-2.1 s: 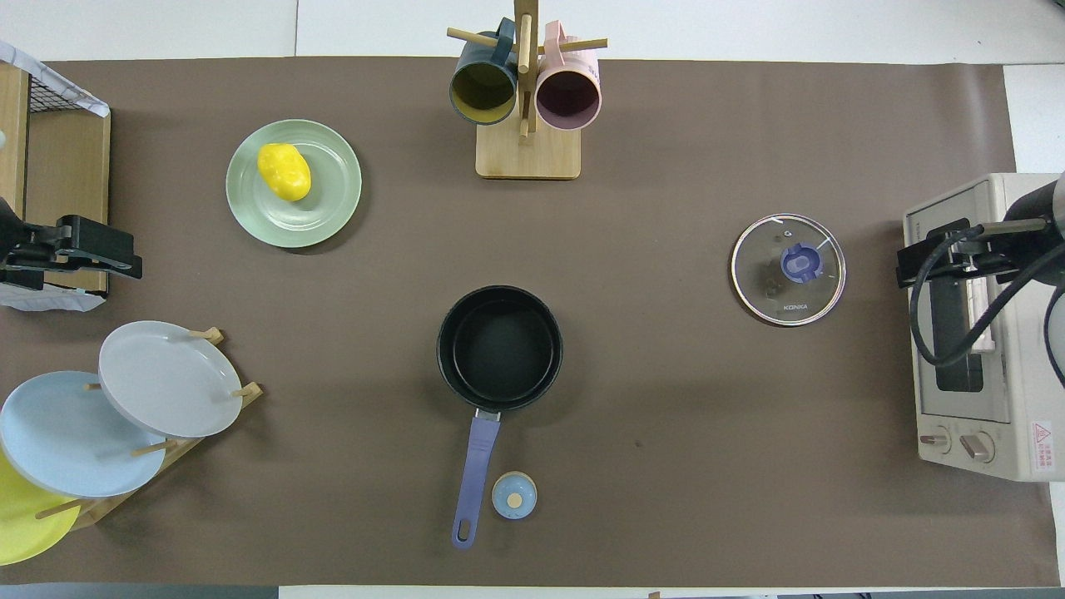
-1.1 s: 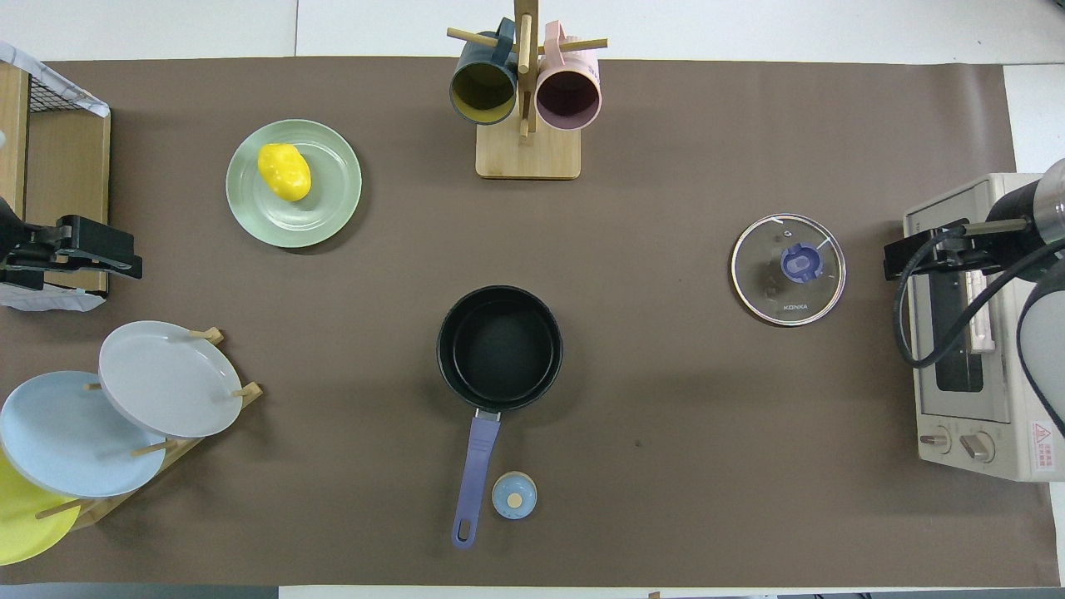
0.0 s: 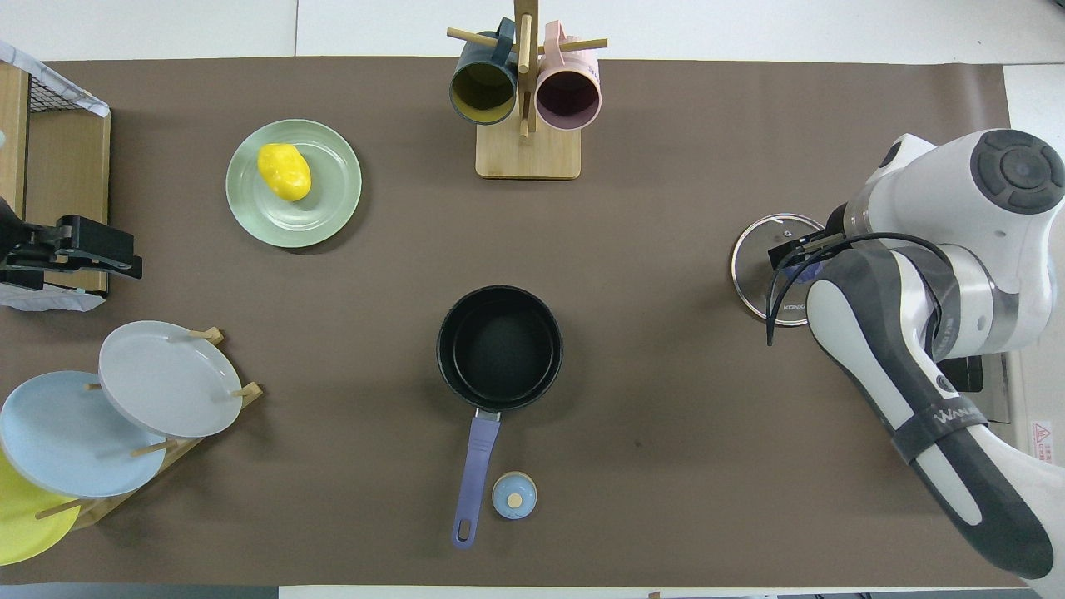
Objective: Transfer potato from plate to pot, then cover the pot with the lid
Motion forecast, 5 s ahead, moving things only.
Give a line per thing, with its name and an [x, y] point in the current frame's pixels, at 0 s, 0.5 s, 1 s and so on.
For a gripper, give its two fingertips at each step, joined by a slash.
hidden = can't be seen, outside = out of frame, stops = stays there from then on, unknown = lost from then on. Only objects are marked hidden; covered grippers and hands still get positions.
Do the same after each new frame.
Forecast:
yellow potato: [285, 171] [285, 171] [285, 171] [285, 171] [285, 171] [285, 172] [285, 173] [281, 170] [272, 166] [349, 239] [468, 330]
glass lid with blue knob: [787, 270] [787, 270] [787, 270] [788, 270] [788, 271] [770, 268] [742, 262] [729, 261] stops
robot's left gripper: [130, 266]/[37, 278] [130, 266]/[38, 278] [132, 266]/[39, 277] [150, 244]/[61, 254] [252, 198]/[182, 209] [292, 169]/[233, 183] [297, 157]/[239, 170] [306, 163]/[253, 176] [295, 160]/[256, 170] [323, 201]/[273, 218] [509, 326]/[464, 336]
robot's right gripper: [840, 244]/[778, 261] [837, 256]/[778, 271] [827, 258]/[770, 274] [825, 255]/[769, 272] [815, 259]/[775, 271] [816, 255]/[777, 267] [772, 249]/[730, 260] [757, 248]/[714, 259] stops

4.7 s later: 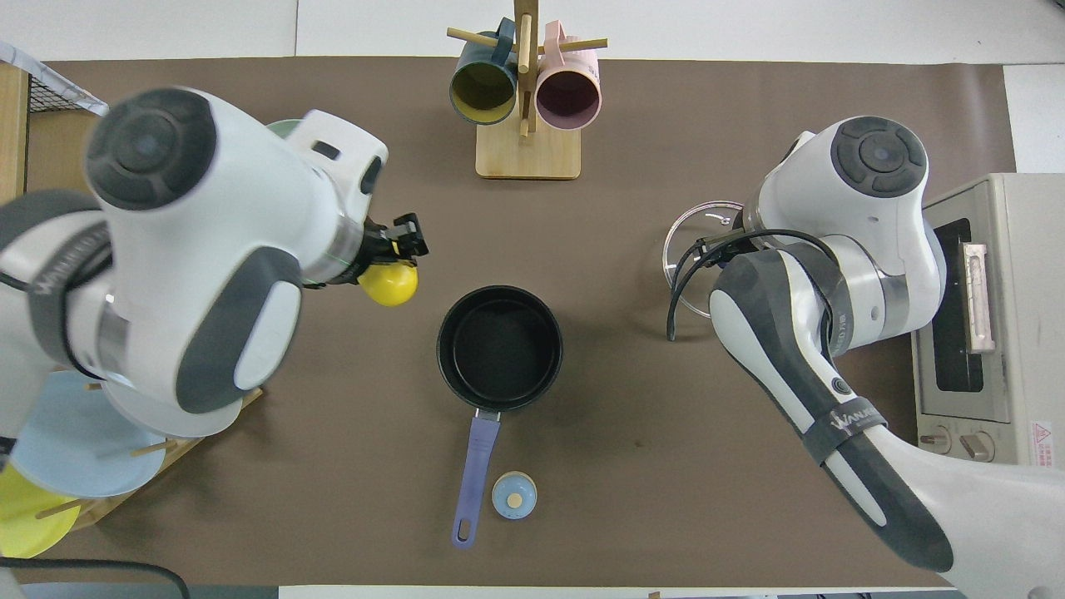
yellow potato: [386, 275] [504, 355] [507, 356] [501, 360] [495, 363] [491, 361] [491, 356] hidden hidden hidden hidden
glass lid with blue knob: [722, 260] [722, 260] [722, 260] [722, 260] [719, 260] [700, 264] [578, 302] hidden hidden [500, 345] [499, 347]
robot's left gripper: [405, 254]/[356, 270] [523, 337]/[480, 346] [529, 342]/[488, 348] [520, 353]/[479, 355] [526, 355]/[472, 356] [443, 289]/[372, 298] [178, 221]/[89, 235] [96, 260]/outside [127, 277]/[32, 285] [139, 279]/[47, 287] [130, 273]/[35, 281]
robot's right gripper: [751, 249]/[708, 260] [751, 250]/[708, 260] [751, 250]/[708, 260] [751, 250]/[708, 260] [751, 250]/[708, 260] [733, 253]/[688, 262] [612, 280]/[561, 280] [503, 348]/[456, 349] [520, 351]/[474, 352] stops

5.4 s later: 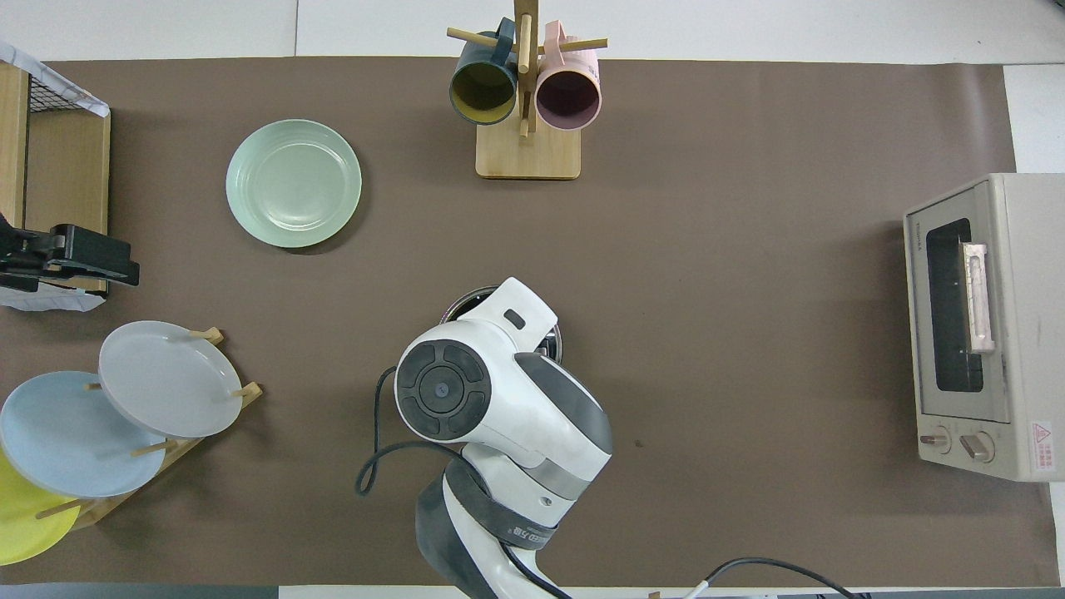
robot's right gripper: [520, 345]/[474, 347] [527, 346]/[470, 349] [565, 315]/[495, 316] [716, 278]/[634, 284] [898, 286]/[805, 290] [1005, 291]/[907, 291] [1035, 294]/[937, 292] [1047, 303]/[949, 303] [1063, 303]/[967, 306] stops

